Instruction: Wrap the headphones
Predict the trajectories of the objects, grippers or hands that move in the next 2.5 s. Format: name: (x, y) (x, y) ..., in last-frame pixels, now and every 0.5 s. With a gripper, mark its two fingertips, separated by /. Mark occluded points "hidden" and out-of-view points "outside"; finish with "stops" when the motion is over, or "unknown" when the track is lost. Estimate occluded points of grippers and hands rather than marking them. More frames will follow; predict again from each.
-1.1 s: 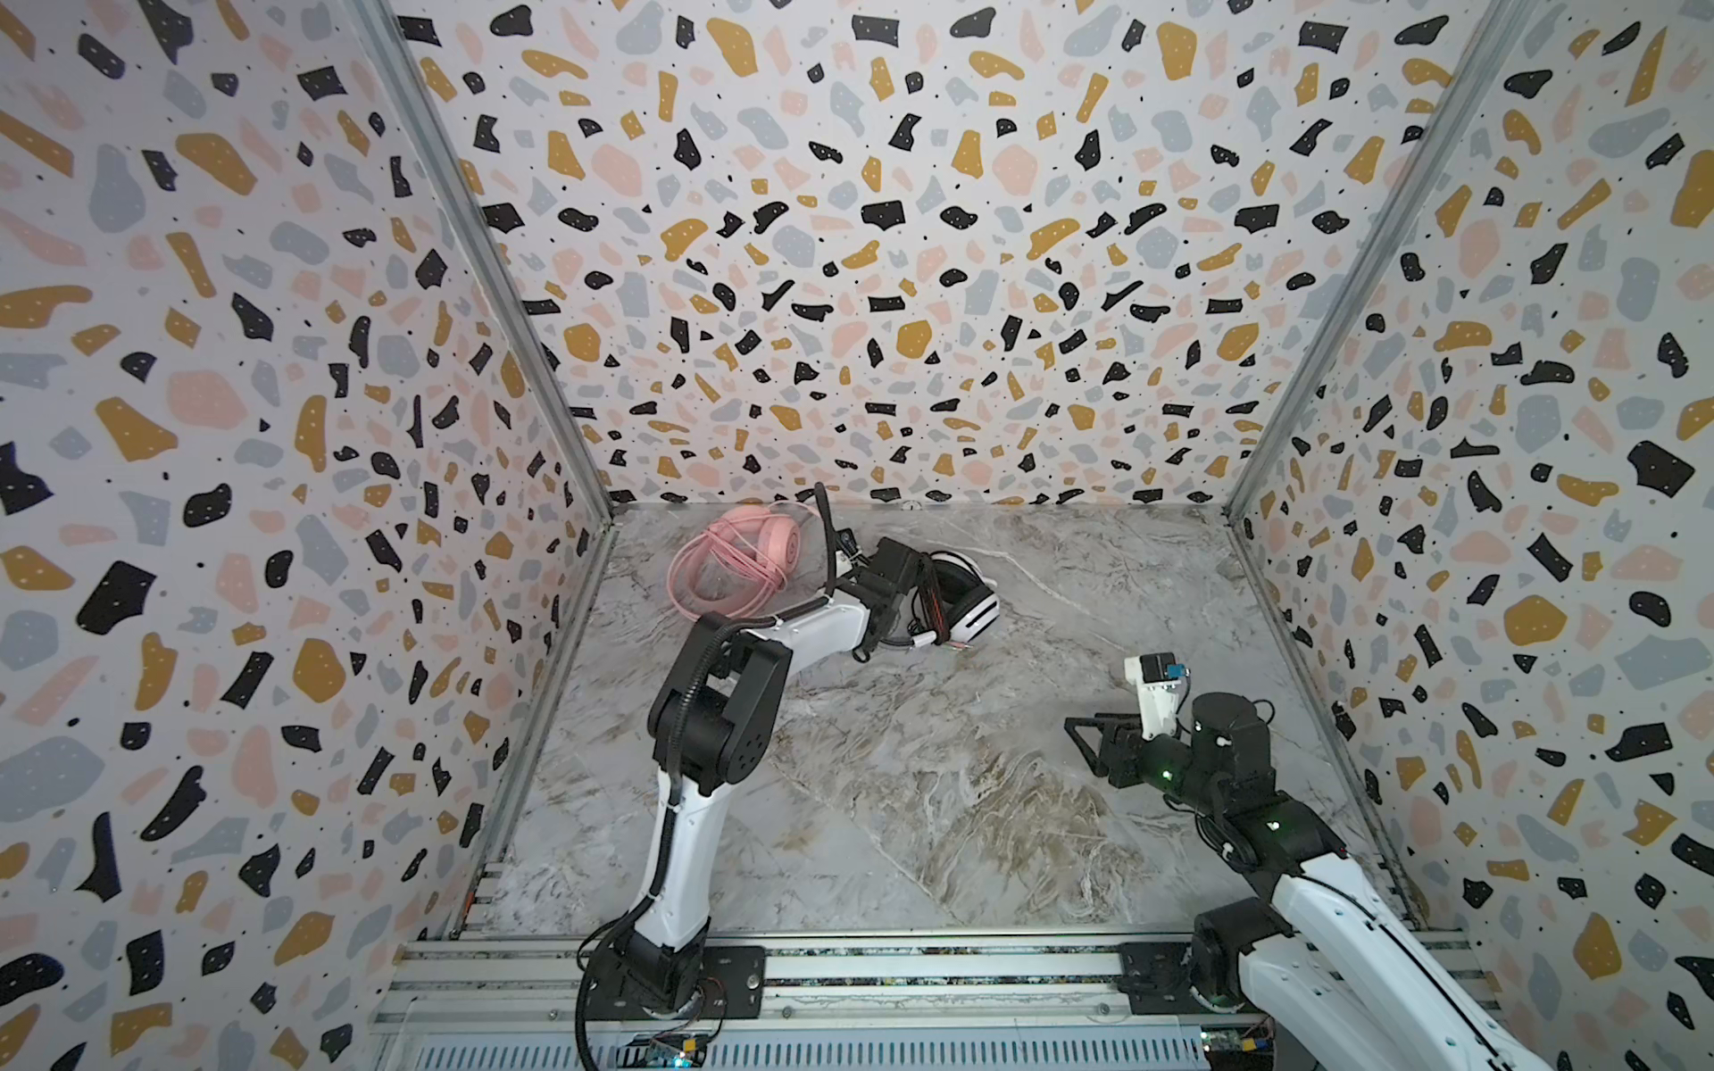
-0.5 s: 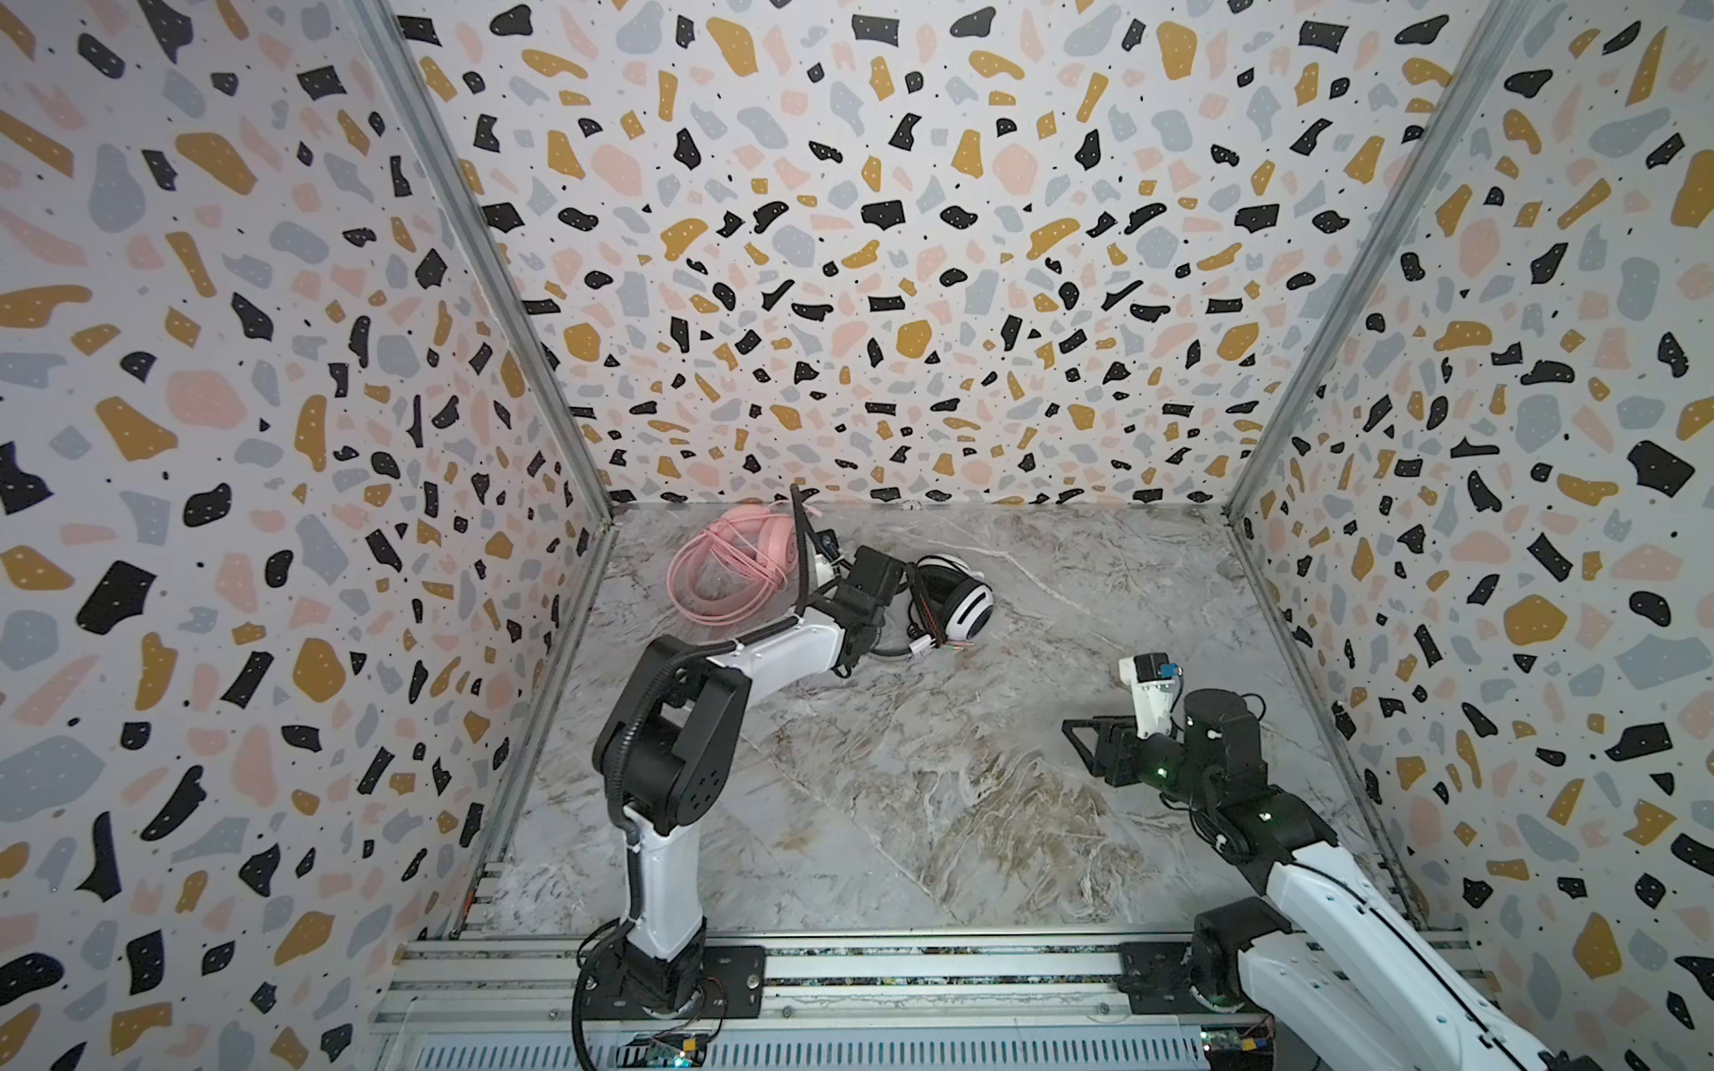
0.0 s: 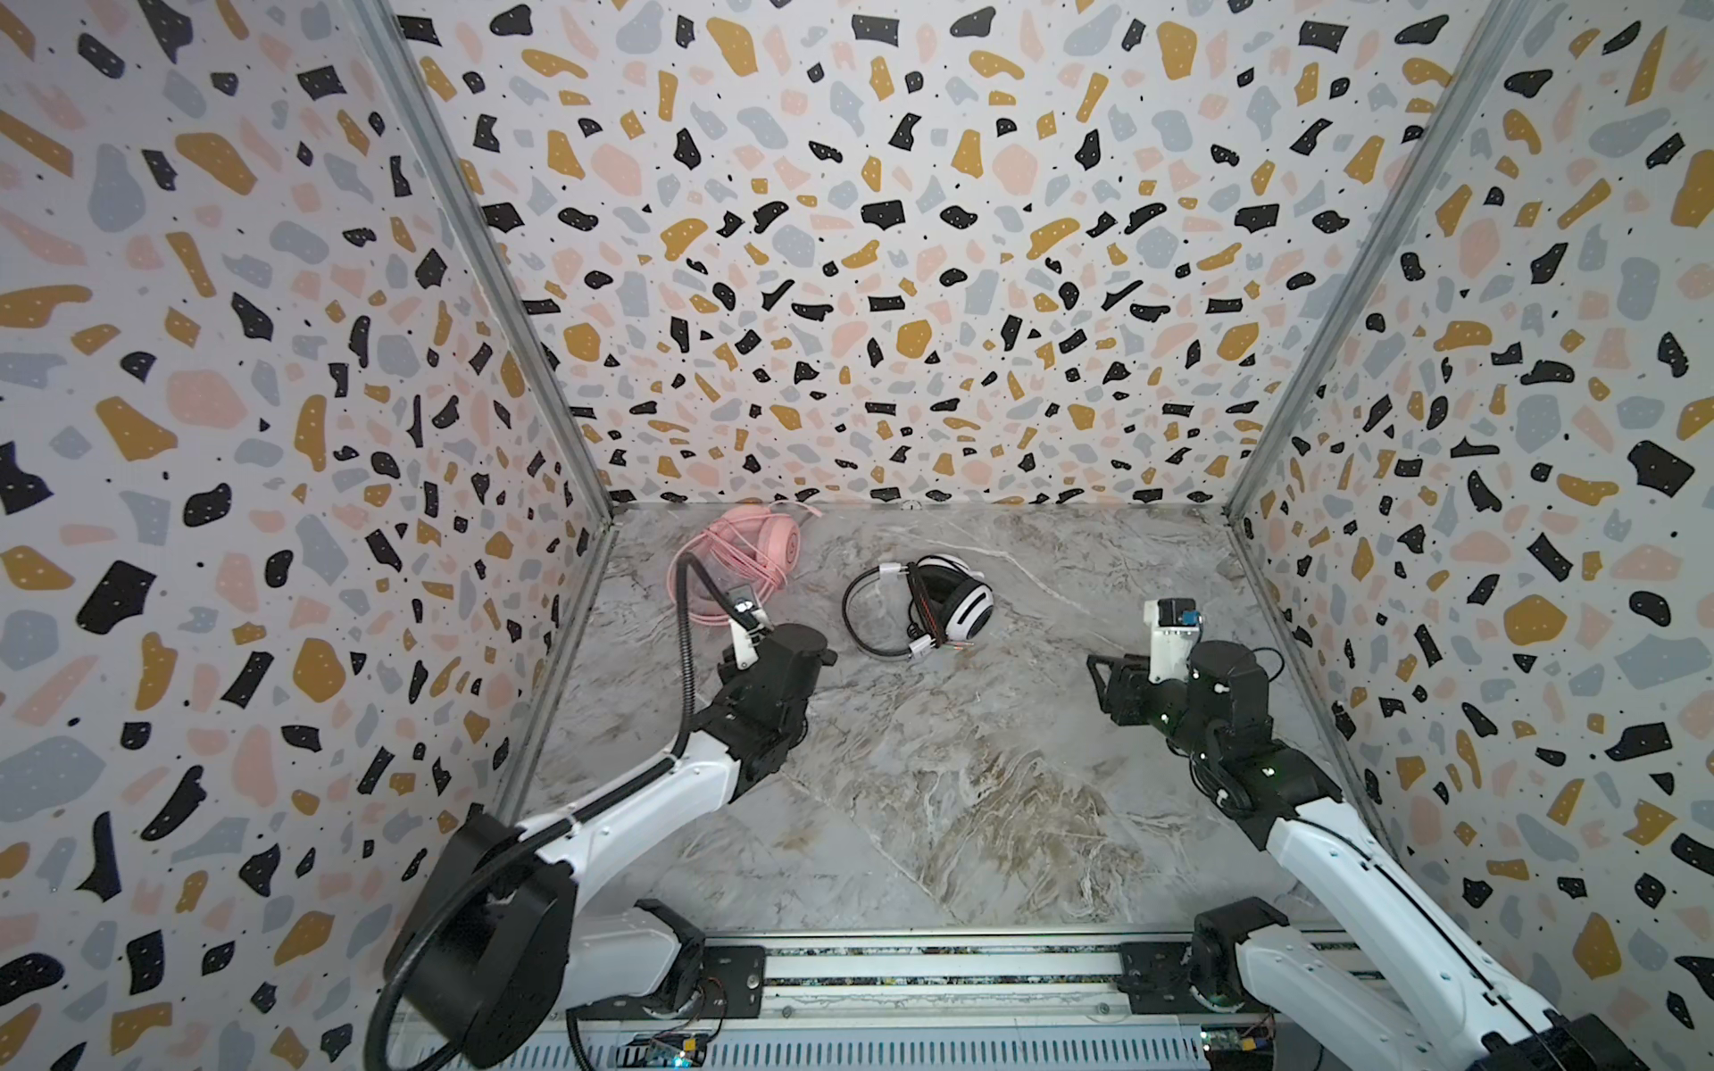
robot's left gripper: (743, 640)/(772, 630) (622, 696)/(682, 660) (587, 737)/(655, 690) (602, 717)/(672, 681) (628, 690)/(699, 665) (629, 689)/(700, 666)
robot's right gripper: (1091, 657)/(1122, 657) (1156, 637)/(1211, 649) (1156, 671)/(1219, 684) (1134, 666)/(1206, 672) (1126, 659)/(1196, 661) (1123, 661)/(1193, 661)

